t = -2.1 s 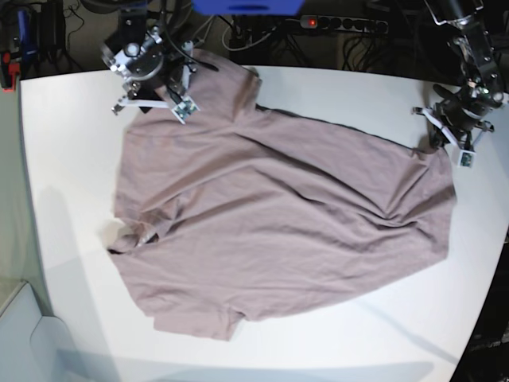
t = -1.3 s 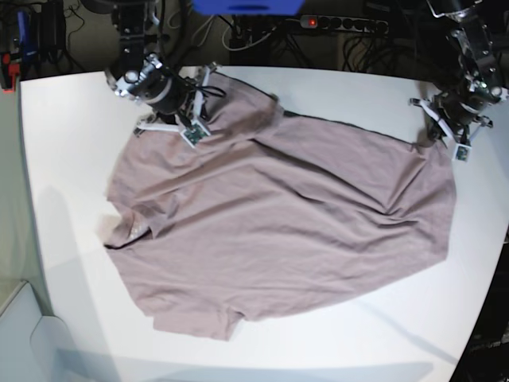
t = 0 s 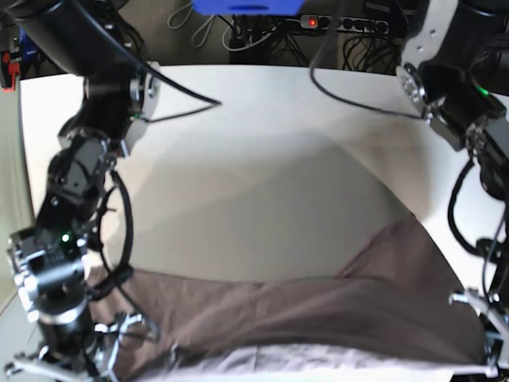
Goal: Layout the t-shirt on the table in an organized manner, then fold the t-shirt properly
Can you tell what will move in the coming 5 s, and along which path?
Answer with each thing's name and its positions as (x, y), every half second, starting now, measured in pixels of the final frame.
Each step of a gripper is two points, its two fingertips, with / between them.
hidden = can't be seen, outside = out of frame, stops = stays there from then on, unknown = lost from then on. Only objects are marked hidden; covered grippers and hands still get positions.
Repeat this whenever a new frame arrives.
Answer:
mauve t-shirt: (302, 318) (282, 351) (275, 342) (279, 309) (284, 273) (284, 254) (281, 246) stops
robot's left gripper: (488, 353)/(486, 353) outside outside (489, 363)/(487, 362) (450, 316)/(449, 316) (428, 329)/(410, 323) (471, 263)/(430, 254) (453, 177)/(417, 174) (432, 196)/(399, 195) (403, 195)/(402, 194) (452, 194)/(451, 193)
robot's right gripper: outside outside outside outside (163, 375)/(161, 376) (143, 379)/outside (122, 317)/(94, 327) (144, 200)/(107, 210) (153, 148)/(117, 161) (183, 160)/(148, 172) (177, 166)/(175, 167)

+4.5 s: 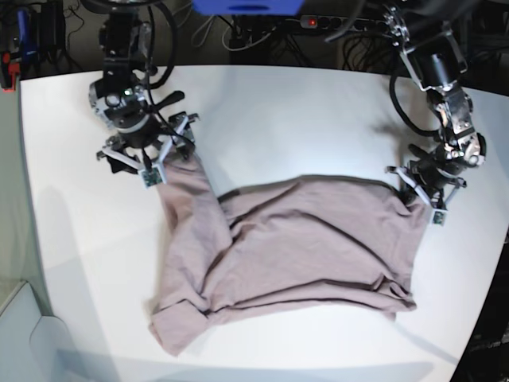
mauve t-shirt: (281, 244) (282, 247) (283, 249) (288, 246) (293, 247) (297, 244) (297, 243) (298, 237) (302, 217) (301, 207) (301, 206)
robot's left gripper: (403, 195)/(402, 194) (452, 194)/(451, 193) (469, 244)/(468, 244) (437, 201)/(436, 201) (434, 187)/(433, 186) (449, 181)/(448, 181) (444, 178)/(443, 177) (442, 178)/(441, 178) (441, 177)/(440, 176) (440, 176)/(439, 175) (436, 156)/(435, 155)
robot's right gripper: (183, 160)/(148, 172) (177, 166)/(175, 167) (135, 236)/(133, 237) (137, 239)/(135, 240) (200, 261)/(186, 271) (195, 213)/(171, 229) (219, 186)/(203, 196) (202, 191)/(200, 192) (247, 99)/(245, 100) (223, 76)/(210, 90) (232, 175)/(213, 191)

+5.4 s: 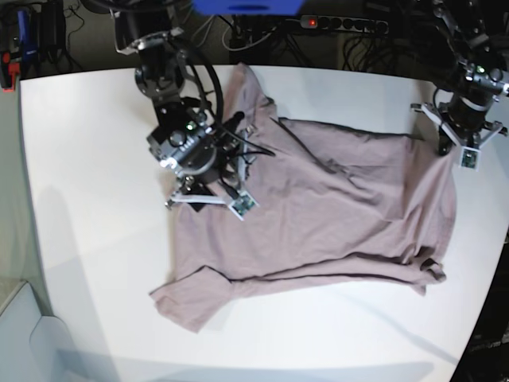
mauve t-shirt: (301, 205) (301, 204) (301, 204) (290, 194) (276, 182) (270, 177) (270, 177) (270, 177) (274, 179) (270, 164) (270, 139)
robot's left gripper: (442, 152)/(441, 152) (444, 155)/(443, 154) (445, 154)/(443, 154) (442, 148)/(441, 148) (429, 125)/(428, 125) (456, 118)/(438, 115) outside/(495, 115) (435, 196)/(422, 194) (389, 183)/(380, 182) (431, 156)/(422, 156) (445, 163)/(436, 161)
robot's right gripper: (242, 176)/(219, 195) (244, 170)/(226, 186) (209, 183)/(207, 184) (118, 144)/(117, 144) (135, 86)/(134, 87) (136, 87)/(117, 101) (93, 130)/(70, 143) (163, 196)/(147, 208) (176, 197)/(175, 197) (136, 145)/(135, 146) (126, 176)/(125, 177)

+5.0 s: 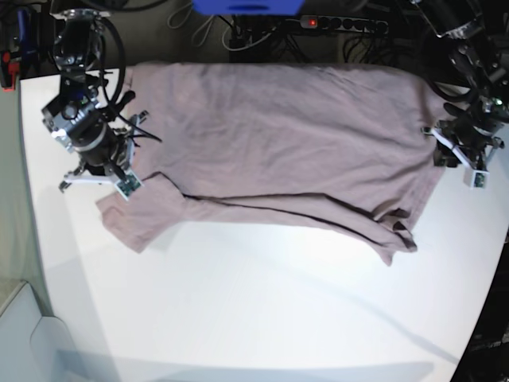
mauve t-shirt: (270, 139) (270, 139) (270, 139) (270, 140) (270, 142) (268, 146) (272, 149) (282, 151) (290, 153) (288, 155) (306, 154)
robot's left gripper: (445, 163)/(436, 161) (435, 169)/(425, 167) (427, 151)/(417, 150) (424, 157)/(415, 157) (423, 157)/(415, 157) (424, 146)/(415, 146) (428, 131)/(419, 131) (456, 126)/(446, 126) (405, 189)/(394, 186) (424, 166)/(414, 165) (450, 166)/(441, 165)
robot's right gripper: (126, 176)/(125, 177) (184, 166)/(160, 193) (185, 176)/(164, 199) (168, 190)/(163, 195) (156, 231)/(155, 233) (179, 294)/(178, 296) (208, 333)/(207, 334) (230, 308)/(228, 309) (225, 284)/(204, 301) (166, 242)/(146, 257) (192, 212)/(175, 230)

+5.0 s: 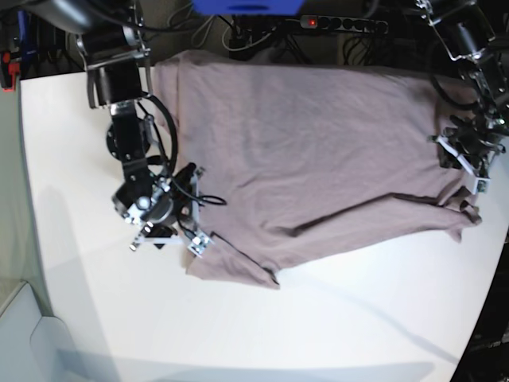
mauve t-shirt: (306, 154) (306, 154) (306, 154) (309, 154) (308, 155) (305, 156) (304, 156) (298, 156) (275, 159) (266, 158) (265, 158)
robot's left gripper: (450, 166)/(441, 165) (472, 186)/(463, 184) (419, 169)/(410, 168) (445, 166)/(436, 165) (454, 163)/(445, 162) (458, 160)/(449, 160) (458, 166)/(450, 166) (467, 194)/(458, 193) (443, 190)/(433, 189) (438, 194)/(428, 193) (476, 210)/(452, 212)
robot's right gripper: (192, 212)/(175, 230) (197, 227)/(179, 244) (174, 246)/(173, 247) (194, 231)/(193, 232) (199, 233)/(198, 233) (149, 256)/(148, 256) (153, 248)/(152, 249) (193, 188)/(192, 189) (143, 202)/(142, 202) (150, 216)/(149, 217) (201, 163)/(200, 164)

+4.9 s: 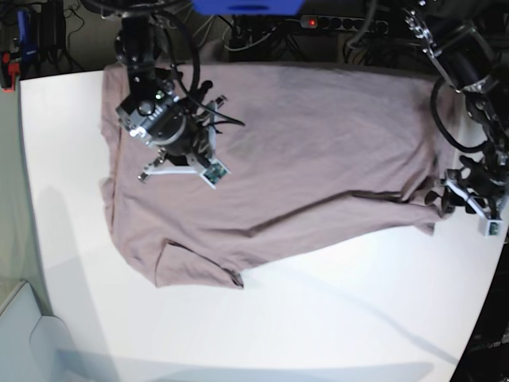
mauve t-shirt: (265, 158) (265, 158) (267, 159) (272, 161) (274, 163) (274, 163) (274, 163) (274, 163) (275, 164) (279, 169) (282, 170)
robot's left gripper: (463, 211)/(443, 209) (466, 207)/(438, 214) (451, 210)/(427, 217) (441, 216)/(434, 218) (444, 272)/(444, 273) (434, 279)/(433, 279) (462, 264)/(450, 270) (431, 199)/(431, 199) (426, 186)/(426, 186) (433, 206)/(433, 206) (435, 198)/(435, 198)
robot's right gripper: (203, 162)/(202, 163) (202, 159)/(201, 160) (201, 159)/(200, 160) (201, 159)/(200, 159) (205, 147)/(205, 148) (199, 141)/(198, 142) (195, 143)/(194, 144) (193, 151)/(193, 152) (194, 161)/(193, 162) (150, 222)/(149, 223) (199, 255)/(181, 272)

